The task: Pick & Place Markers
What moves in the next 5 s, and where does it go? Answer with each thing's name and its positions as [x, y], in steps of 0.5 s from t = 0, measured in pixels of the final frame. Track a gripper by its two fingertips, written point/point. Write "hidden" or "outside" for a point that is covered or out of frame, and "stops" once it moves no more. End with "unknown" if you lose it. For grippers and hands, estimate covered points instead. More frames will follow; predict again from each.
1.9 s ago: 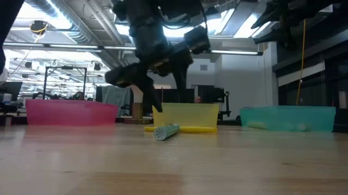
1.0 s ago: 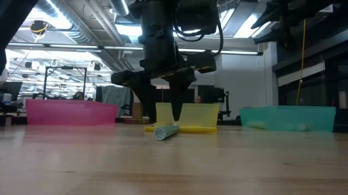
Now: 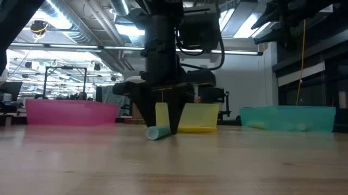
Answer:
teal marker: [160, 132] [156, 131] [161, 116] [162, 65] [161, 14] hidden hidden hidden hidden hidden hidden
robot's left gripper: [153, 135]/[171, 135] [158, 135]/[163, 135] [165, 124]/[170, 124] [167, 69]/[172, 68] [166, 14]/[169, 11] outside outside outside outside stops
robot's right gripper: [251, 31]/[255, 43] [251, 30]/[255, 43] [251, 30]/[255, 43] [250, 30]/[254, 43] [248, 25]/[251, 39] [246, 3]/[244, 18] outside outside outside outside outside

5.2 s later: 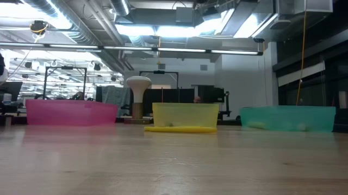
teal marker: hidden hidden hidden hidden hidden hidden [254, 59] [267, 77] [273, 90] [280, 113] [284, 127]
robot's left gripper: outside outside outside outside outside [155, 21]/[161, 15] [157, 40]/[162, 35] [162, 54]/[168, 49] [163, 57]/[168, 52] [163, 56]/[169, 51] [169, 47]/[174, 38]
robot's right gripper: outside outside outside outside [207, 7]/[208, 11] [230, 47]/[232, 49] [256, 66]/[259, 67] [274, 91]/[277, 91] [275, 91]/[281, 92] [271, 91]/[286, 92] [246, 76]/[257, 85]

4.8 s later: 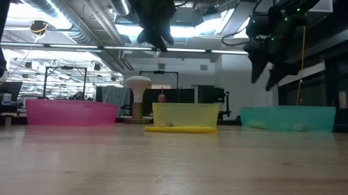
yellow marker: [181, 129] [181, 129] [181, 129] [181, 129] [181, 129] [182, 129] [183, 129] [183, 129] [183, 129] [198, 96] [196, 77]
robot's left gripper: [167, 52]/[172, 44] [170, 42]/[174, 33] [179, 80]/[182, 76] [188, 102]/[187, 101] [184, 127]/[183, 128] [184, 132]/[183, 133] [183, 135]/[182, 137] [181, 137]/[181, 137] [182, 133]/[182, 133] [197, 100]/[197, 100] [197, 76]/[197, 76]
robot's right gripper: [254, 84]/[267, 90] [238, 45]/[245, 60] [242, 6]/[245, 24] [242, 7]/[246, 24] [242, 7]/[246, 24] [242, 7]/[246, 24] [242, 7]/[246, 24] [242, 8]/[247, 25] [242, 8]/[247, 25] [241, 6]/[245, 23] outside/[246, 15]

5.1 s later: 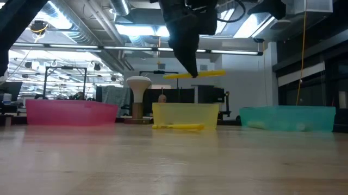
yellow marker: [195, 74] [195, 53] hidden hidden hidden hidden hidden hidden hidden hidden hidden
robot's left gripper: [195, 76]/[195, 76] [197, 59]/[197, 59] outside outside outside outside outside outside outside outside outside
robot's right gripper: outside/[247, 14] outside/[248, 11] outside/[247, 9] outside outside outside outside outside outside outside outside

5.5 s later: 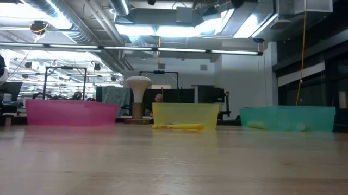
yellow marker: hidden hidden hidden [257, 52] [263, 73] [270, 94] [274, 111] [276, 122] [274, 126] stops
robot's left gripper: outside outside outside outside outside outside outside outside outside [193, 10]/outside [191, 65]/[186, 61]
robot's right gripper: outside [223, 8]/[223, 10] [241, 42]/[242, 43] [259, 66]/[260, 67] [270, 90]/[272, 91] [272, 109]/[274, 109] [272, 117]/[274, 118] [264, 116]/[272, 117] [251, 88]/[258, 92] [250, 26]/[252, 34] [252, 17]/[254, 26]

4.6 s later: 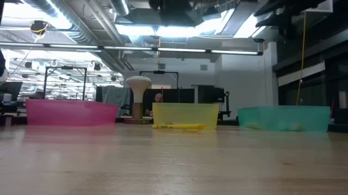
yellow marker with clip: [178, 127] [178, 127] [178, 127] [178, 127] [178, 127] [175, 127] [171, 127] [170, 92] [169, 48] [168, 4] hidden
robot's left gripper: [193, 22]/[191, 10] [190, 75]/[184, 73] [187, 101]/[179, 103] [182, 121]/[174, 124] [178, 131]/[170, 135] [166, 135]/[160, 137] [160, 137]/[160, 137] [165, 122]/[164, 122] [170, 76]/[169, 76] [177, 2]/[177, 1] outside
robot's right gripper: [252, 20]/[253, 28] [251, 19]/[253, 28] [247, 24]/[249, 33] [247, 25]/[249, 33] [247, 25]/[249, 34] [247, 25]/[249, 34] [247, 25]/[249, 34] [246, 25]/[248, 33] [244, 19]/[245, 28] outside/[238, 5] outside

